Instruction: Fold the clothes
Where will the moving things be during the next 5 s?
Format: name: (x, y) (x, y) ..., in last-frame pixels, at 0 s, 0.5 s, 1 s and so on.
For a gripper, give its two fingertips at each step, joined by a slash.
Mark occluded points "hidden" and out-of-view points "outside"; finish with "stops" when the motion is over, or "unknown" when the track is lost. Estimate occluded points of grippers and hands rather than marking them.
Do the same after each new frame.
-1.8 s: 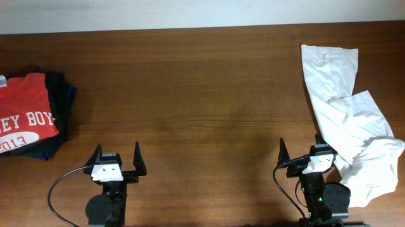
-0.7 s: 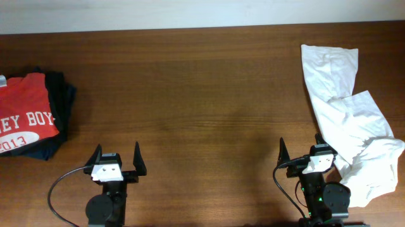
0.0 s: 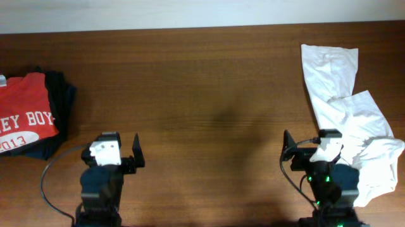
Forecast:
white T-shirt with robot print: (353, 125) (353, 125) (353, 125) (352, 125) (352, 125) (345, 108) (294, 113) (294, 113) (280, 109) (211, 90) (197, 86)
robot's left gripper: (100, 138)/(134, 136) (103, 118)/(136, 117) (103, 119)/(137, 118) (103, 119)/(137, 118) (103, 119)/(137, 118) (103, 119)/(137, 118) (115, 112)/(147, 113) (181, 111)/(205, 113) (221, 116)/(224, 117) (122, 47)/(139, 40) (176, 116)/(201, 109)
robot's right gripper: (286, 131)/(318, 131) (291, 109)/(323, 112) (401, 133)/outside (391, 143)/(401, 154) (393, 149)/(393, 149) (291, 75)/(291, 75) (259, 87)/(289, 84) (308, 97)/(339, 105) stops

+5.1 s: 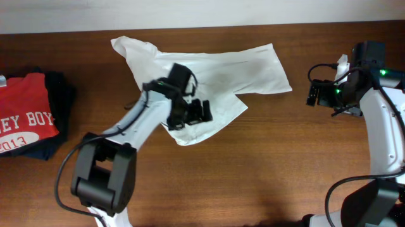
white T-shirt with robot print: (197, 86) (192, 87) (170, 94) (170, 94) (170, 94) (168, 93) (153, 107) (153, 107) (157, 105) (178, 97) (188, 105)
robot's left gripper: (185, 124)/(211, 118) (179, 135)/(199, 126) (103, 125)/(126, 108) (122, 143)/(144, 125) (131, 130)/(134, 128) (114, 130)/(114, 130) (72, 135)/(72, 135) (72, 135)/(72, 135) (73, 136)/(73, 136) (91, 113)/(91, 113) (96, 117)/(96, 117)
robot's right gripper: (307, 99)/(339, 107) (307, 101)/(339, 108) (307, 101)/(339, 109) (307, 101)/(339, 109) (307, 101)/(339, 109) (301, 102)/(332, 110) (244, 108)/(267, 110) (211, 114)/(222, 116) (210, 114)/(210, 114) (278, 97)/(278, 97) (280, 150)/(282, 150)

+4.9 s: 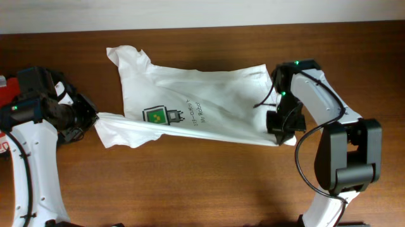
white T-shirt with robot print: (189, 103) (187, 113) (185, 110) (183, 107) (191, 94) (205, 76) (200, 33) (211, 60) (221, 96) (218, 98) (218, 94)
robot's left gripper: (96, 117)/(96, 117) (93, 118)/(93, 118) (92, 119)/(92, 119) (92, 119)/(92, 119) (61, 50)/(61, 50) (33, 13)/(33, 13) outside (137, 109)/(137, 109) (133, 148)/(133, 148) (137, 121)/(137, 121) (140, 97)/(140, 97)
robot's right gripper: (279, 144)/(280, 144) (271, 155)/(283, 158) (251, 162)/(265, 167) (255, 165)/(256, 165) (312, 46)/(312, 46) (363, 26)/(363, 26) outside (327, 91)/(328, 91) (327, 149)/(327, 149) (322, 128)/(323, 128) (318, 110)/(318, 111)

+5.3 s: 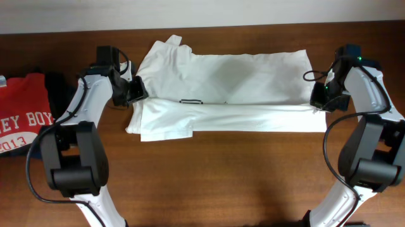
robot's left gripper: (137, 96)/(147, 92) (167, 114)/(187, 115) (178, 128)/(191, 132) (186, 131)/(195, 134) (186, 131)/(190, 132) (172, 97)/(172, 97) (151, 91)/(171, 93) (146, 105)/(162, 104) (149, 89)/(149, 89) (139, 105)/(150, 102) (148, 112)/(158, 110)
robot's right gripper: (318, 109)/(319, 109) (318, 109)/(318, 109) (317, 111)/(318, 111) (317, 111)/(318, 111) (317, 111)/(318, 111) (317, 108)/(318, 108) (317, 107)/(317, 107) (317, 106)/(317, 107) (317, 106)/(317, 106) (316, 102)/(319, 103) (306, 118)/(316, 121)

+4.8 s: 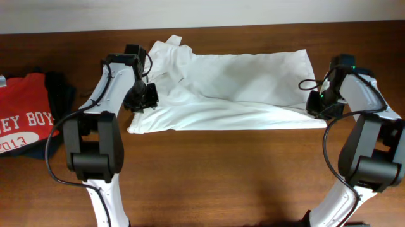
white T-shirt with robot print: (223, 91) (223, 91) (223, 91) (223, 91) (224, 91) (224, 90) (221, 101) (218, 111) (218, 111) (220, 113) (221, 113)
robot's left gripper: (143, 109)/(153, 106) (149, 113)/(159, 111) (149, 113)/(159, 111) (149, 113)/(159, 111) (149, 114)/(158, 111) (141, 109)/(151, 106) (129, 132)/(138, 127) (123, 106)/(137, 99) (140, 110)/(155, 105) (125, 117)/(139, 110) (122, 58)/(141, 53)
robot's right gripper: (311, 116)/(315, 117) (305, 117)/(316, 124) (302, 114)/(311, 124) (305, 110)/(305, 110) (306, 88)/(315, 96) (311, 111)/(321, 116) (320, 146)/(327, 148) (315, 107)/(322, 109) (294, 108)/(303, 109) (302, 119)/(314, 121) (311, 93)/(329, 97)

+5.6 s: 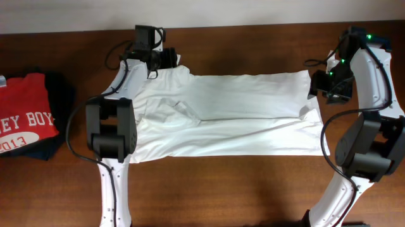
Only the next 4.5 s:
robot's left gripper: (159, 55)/(175, 54) (171, 53)/(171, 53) (166, 62)/(166, 62) (166, 62)/(166, 62) (166, 56)/(166, 56) (161, 57)/(172, 55) (164, 48)/(172, 47) (166, 47)/(169, 47) (163, 44)/(163, 44) (153, 87)/(153, 87)
robot's right gripper: (308, 98)/(326, 103) (308, 90)/(326, 94) (303, 69)/(320, 73) (304, 70)/(304, 70) (313, 71)/(313, 71) (313, 73)/(313, 73) (313, 74)/(313, 74) (313, 74)/(313, 74) (312, 77)/(312, 77) (324, 103)/(324, 103)

